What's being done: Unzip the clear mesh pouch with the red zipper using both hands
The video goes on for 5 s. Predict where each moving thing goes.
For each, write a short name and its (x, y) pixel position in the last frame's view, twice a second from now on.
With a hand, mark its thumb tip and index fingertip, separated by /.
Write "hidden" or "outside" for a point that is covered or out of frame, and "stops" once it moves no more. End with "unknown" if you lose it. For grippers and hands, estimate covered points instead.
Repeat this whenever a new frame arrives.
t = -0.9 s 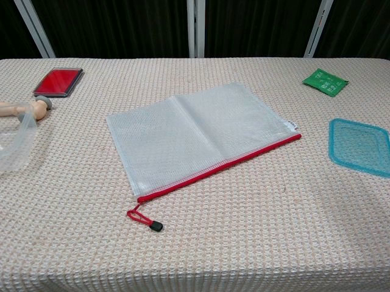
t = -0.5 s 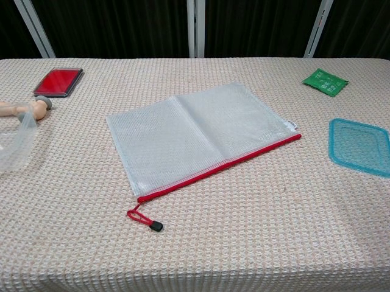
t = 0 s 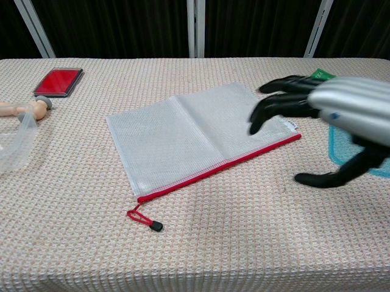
clear mesh pouch with red zipper: (194, 134) (194, 134) (194, 134) (194, 134) (194, 133) (193, 123) (193, 115) (194, 114) (194, 113) (192, 112) (185, 112)
left robot hand: outside outside outside outside outside outside (59, 128)/(79, 91) (98, 126)/(114, 99) (124, 122)/(134, 105) (126, 115)/(124, 108) (118, 110)/(113, 105)
right robot hand: (296, 178)/(251, 133) (166, 204)/(127, 186) (152, 219)/(122, 207) (138, 218)/(124, 214) (126, 204)/(121, 204) (105, 137)/(100, 136) (88, 80)/(84, 77) (89, 68)/(85, 65) (88, 61)/(83, 58) (97, 62)/(91, 59) (129, 74)/(124, 70)

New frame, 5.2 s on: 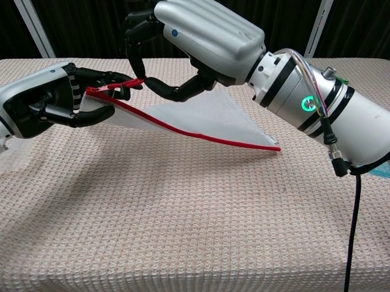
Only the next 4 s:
clear mesh pouch with red zipper: (182, 113) (176, 111) (169, 107) (162, 102) (155, 97) (149, 94) (168, 100) (192, 126) (192, 126)
left robot hand: (113, 109)/(110, 103) (112, 102)/(107, 98) (105, 92)/(102, 89) (96, 82)/(93, 79) (84, 77)/(81, 74) (72, 76)/(69, 73) (78, 92)/(80, 82) (90, 135)/(108, 100) outside
right robot hand: (146, 81)/(142, 78) (145, 93)/(141, 90) (163, 96)/(159, 93) (196, 97)/(192, 94) (250, 104)/(246, 100) (308, 111)/(304, 107) (328, 119)/(321, 103) (331, 145)/(307, 79) outside

